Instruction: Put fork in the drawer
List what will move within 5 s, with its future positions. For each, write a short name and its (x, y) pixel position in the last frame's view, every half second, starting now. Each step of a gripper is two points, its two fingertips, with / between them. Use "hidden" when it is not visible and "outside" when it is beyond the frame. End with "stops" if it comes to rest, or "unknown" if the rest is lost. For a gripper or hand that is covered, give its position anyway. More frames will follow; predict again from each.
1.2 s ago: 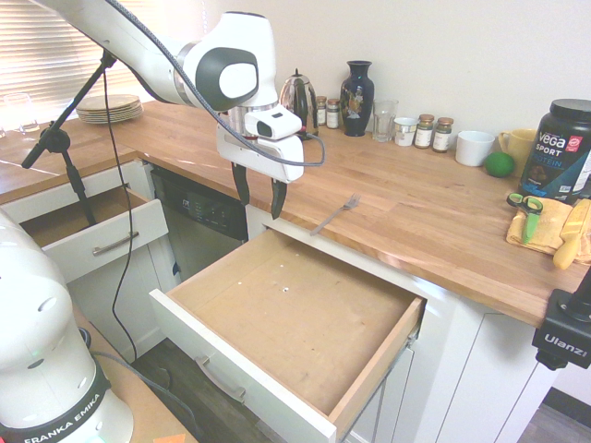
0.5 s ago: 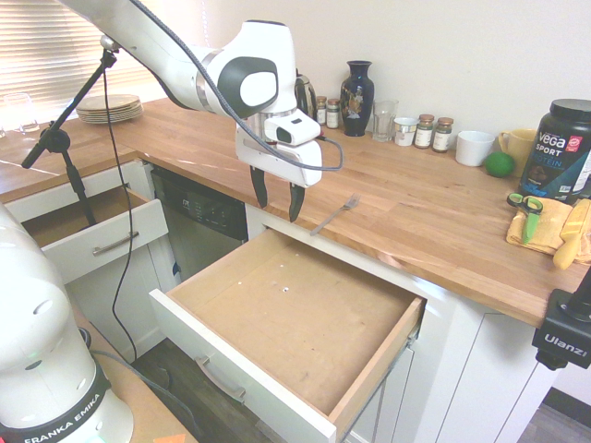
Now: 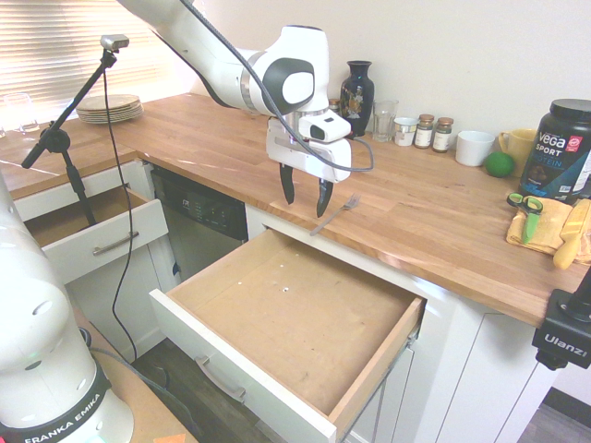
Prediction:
metal fork: (336, 214) (336, 214) (336, 214) (335, 214) (334, 214) (333, 213) (332, 213) (332, 205) (322, 209) (304, 223) (293, 244)
gripper: (320, 213)/(293, 201) (334, 215)/(308, 203) (349, 215)/(323, 203) (357, 211)/(331, 200) (352, 212)/(332, 203) (342, 210)/(333, 206) (337, 208)/(337, 208) (337, 204)/(337, 204) (336, 188)/(336, 188) (311, 208)/(311, 208) (290, 249)/(290, 249)

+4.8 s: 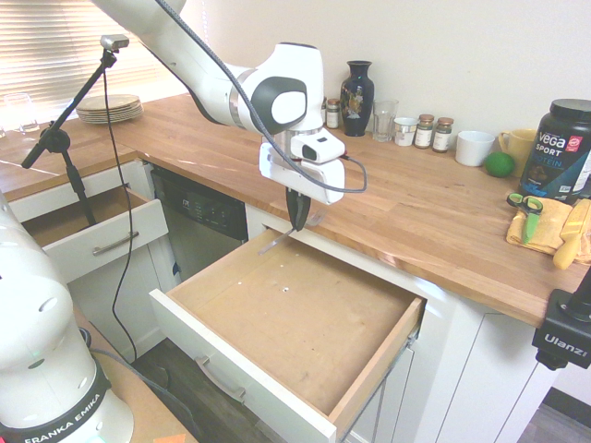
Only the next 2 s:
metal fork: (293, 232) (294, 262) (295, 292) (296, 312) (296, 315)
gripper: (296, 234)/(296, 234) (291, 276)/(291, 276) (303, 302)/(303, 302) (303, 303)/(302, 302) (304, 306)/(293, 299)

